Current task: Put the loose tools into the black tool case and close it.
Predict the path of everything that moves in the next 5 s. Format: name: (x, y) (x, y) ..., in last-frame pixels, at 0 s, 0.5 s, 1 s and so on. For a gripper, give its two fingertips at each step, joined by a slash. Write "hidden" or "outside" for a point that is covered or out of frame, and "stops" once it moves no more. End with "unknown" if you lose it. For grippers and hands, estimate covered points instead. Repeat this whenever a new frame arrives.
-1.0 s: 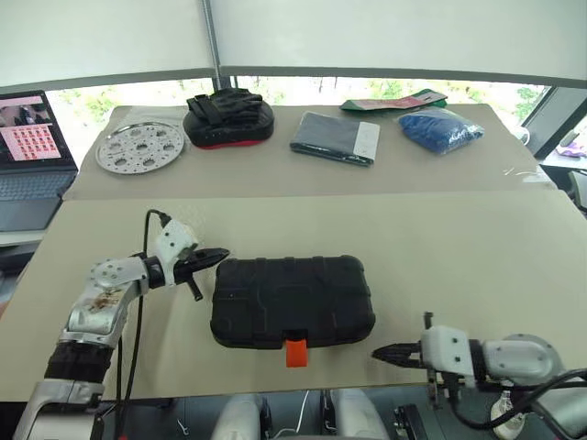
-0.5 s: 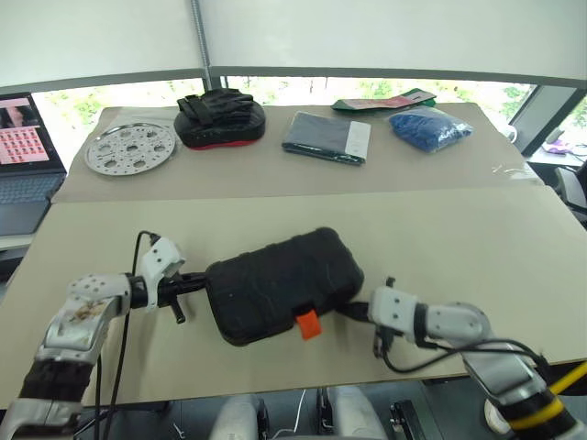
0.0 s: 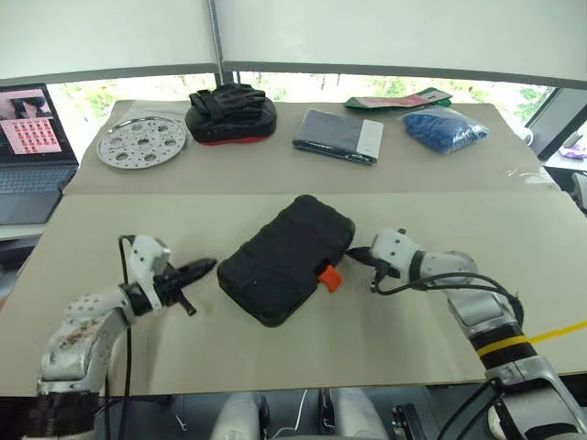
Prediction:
left gripper: (216, 259)/(216, 263) (285, 241)/(285, 245) (301, 247)/(301, 249) (300, 247)/(300, 250) (299, 249)/(299, 252) (298, 249)/(298, 253) (298, 250)/(298, 253) stops
right gripper: (346, 251)/(346, 254) (357, 294)/(357, 297) (349, 291)/(349, 293) (337, 282)/(337, 286) (342, 276)/(342, 279) (334, 281)/(334, 283) (328, 283)/(328, 286) (325, 283)/(325, 286) (323, 283)/(323, 285) (321, 279)/(321, 282) (319, 278)/(319, 280)

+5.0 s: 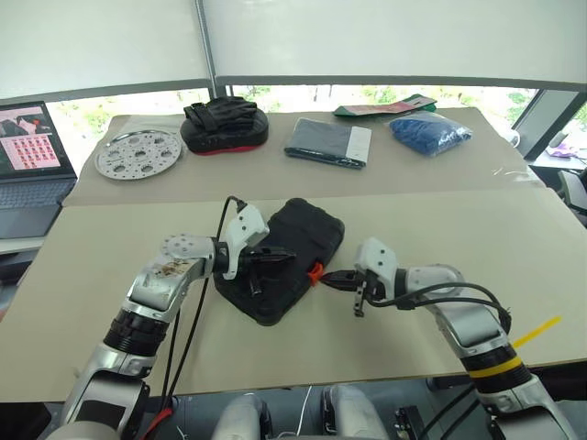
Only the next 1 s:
left gripper: (295, 253)/(295, 257) (295, 253)/(295, 257) (280, 252)/(283, 259)
right gripper: (319, 278)/(319, 280) (314, 282)/(314, 285) (334, 269)/(330, 278)

